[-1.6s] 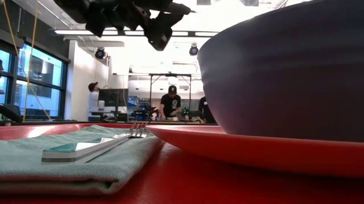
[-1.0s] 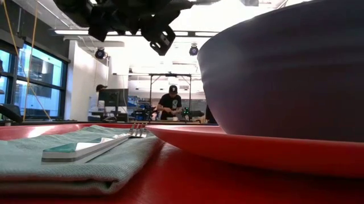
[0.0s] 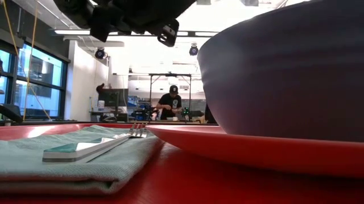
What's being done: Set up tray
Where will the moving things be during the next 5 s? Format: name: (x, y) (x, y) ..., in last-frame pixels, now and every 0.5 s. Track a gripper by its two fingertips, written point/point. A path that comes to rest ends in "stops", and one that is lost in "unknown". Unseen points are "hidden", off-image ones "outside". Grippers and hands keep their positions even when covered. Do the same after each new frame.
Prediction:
purple bowl: (301, 74) (301, 74) (301, 74) (301, 74) (301, 74) (301, 74) (301, 74) (304, 74) (307, 74) (311, 74) (311, 74)
robot's left gripper: (180, 5)/(175, 0) (178, 33)/(176, 31) outside outside outside outside outside outside outside outside outside
robot's right gripper: (170, 31)/(170, 31) outside (223, 35)/(223, 35) (230, 76)/(230, 81) (216, 83)/(221, 88) (222, 98)/(228, 100) (237, 123)/(244, 123) (225, 126)/(234, 126) (229, 134)/(239, 133) (229, 134)/(232, 134) (219, 109)/(220, 110)

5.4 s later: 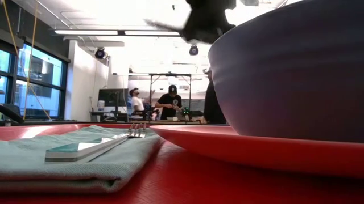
grey-handled knife: (183, 31) hidden hidden hidden (70, 13) (77, 33) (104, 36) (78, 47) (66, 63) (50, 87) (23, 135)
robot's right gripper: (184, 40)/(185, 43) outside outside outside outside (73, 31)/(77, 34) (98, 25)/(102, 29) (74, 55)/(79, 59) (69, 68)/(74, 72) (58, 79)/(64, 83) (34, 66)/(58, 84)

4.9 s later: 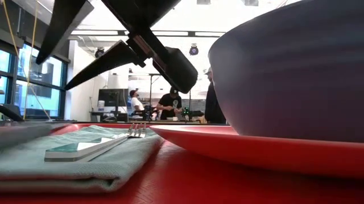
grey-handled knife: (26, 134) (14, 139) stops
robot's right gripper: (41, 71)/(62, 88) outside/(23, 49) (78, 3)/(92, 19) (208, 64)/(211, 63) (230, 59)/(234, 58) (267, 79)/(278, 75) (299, 97)/(316, 99) (308, 119)/(324, 119) (304, 132)/(320, 130) (298, 131)/(311, 131) (297, 132)/(307, 132)

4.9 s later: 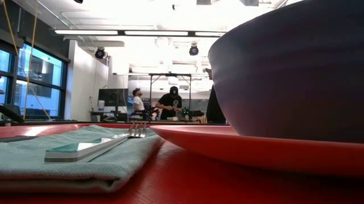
robot's right gripper: (296, 130)/(306, 131) (298, 138)/(308, 138) (302, 138)/(306, 138) (304, 138)/(305, 138) (297, 119)/(297, 119) (274, 68)/(275, 69) (260, 21)/(260, 22) outside outside outside outside

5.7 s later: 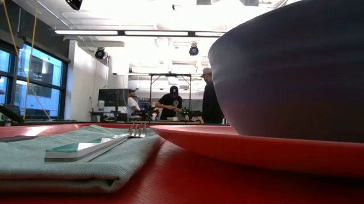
teal-handled spoon: hidden (36, 6) (81, 83) (80, 79) (71, 81) (45, 106) (33, 132) (39, 137) stops
robot's left gripper: outside outside outside outside outside outside outside outside (97, 5)/(96, 3) (91, 42)/(89, 40) (94, 73)/(93, 71)
robot's right gripper: outside outside (88, 78)/(90, 79) (85, 68)/(86, 69) (84, 73)/(85, 74) (63, 91)/(65, 93) (74, 98)/(79, 101) (65, 54)/(72, 58) outside (252, 11)/(257, 11) (267, 33)/(271, 35)

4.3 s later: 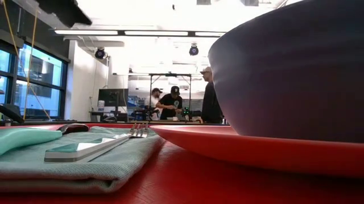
robot's left gripper: (93, 24)/(91, 23) (87, 77)/(85, 75) (84, 71)/(75, 64) (68, 96)/(48, 70) (81, 118)/(75, 96) (76, 126)/(76, 108) (63, 109)/(62, 90) (62, 101)/(56, 84) (51, 64)/(61, 16) (47, 73)/(75, 33) (48, 103)/(78, 80)
robot's right gripper: outside (267, 34)/(273, 34) (268, 35)/(272, 38) (268, 35)/(270, 37) (270, 37)/(270, 37) (271, 38)/(270, 37) (275, 43)/(274, 40) (275, 42)/(274, 39) (273, 36)/(275, 38) (269, 15)/(270, 23) outside

